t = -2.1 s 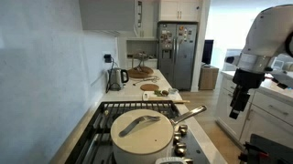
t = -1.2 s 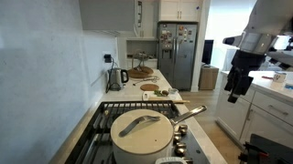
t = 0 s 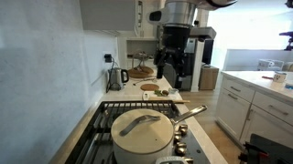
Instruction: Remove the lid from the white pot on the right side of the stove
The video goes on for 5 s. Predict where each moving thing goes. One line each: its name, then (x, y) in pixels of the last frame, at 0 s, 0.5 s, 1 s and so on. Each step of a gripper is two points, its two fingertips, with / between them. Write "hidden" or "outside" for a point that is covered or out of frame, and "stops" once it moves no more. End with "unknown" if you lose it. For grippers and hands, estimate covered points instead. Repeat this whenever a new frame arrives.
cream pot lid with metal handle: (142, 131) (142, 131) (142, 131) (142, 131) (142, 131) (142, 131) (142, 131) (145, 132) (145, 132) (144, 128) (141, 117)
gripper: (159, 79)/(176, 88) (144, 94)/(165, 100) (137, 105)/(159, 110) (135, 112)/(157, 117) (136, 114)/(156, 119) (138, 119)/(159, 124) (142, 124)/(159, 128) (146, 126)/(152, 127) (150, 129)/(150, 130) (148, 125)/(148, 125) (145, 114)/(145, 114)

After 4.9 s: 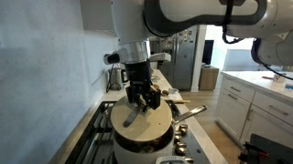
cream pot lid with metal handle: (141, 118) (138, 111) (139, 100) (141, 94) (142, 90) (140, 89) (140, 94) (142, 99) (144, 102) (146, 106) (146, 107)
gripper: (145, 114)/(145, 114) (141, 110)/(141, 110) (141, 98)/(141, 98) (143, 93)/(143, 93) (143, 90)/(143, 90) (141, 90)/(141, 90) (140, 93)/(140, 93) (143, 101)/(143, 101) (144, 106)/(144, 106) (146, 108)/(146, 108) (147, 108)/(147, 108)

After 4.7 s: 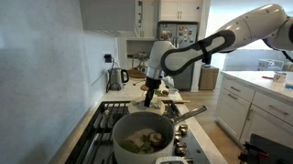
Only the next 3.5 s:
gripper: (147, 108)/(147, 108) (147, 108)/(147, 108) (145, 110)/(145, 110) (143, 110)/(143, 110) (142, 106)/(140, 108) (142, 96)/(139, 103) (148, 84)/(146, 91) (160, 68)/(162, 75)

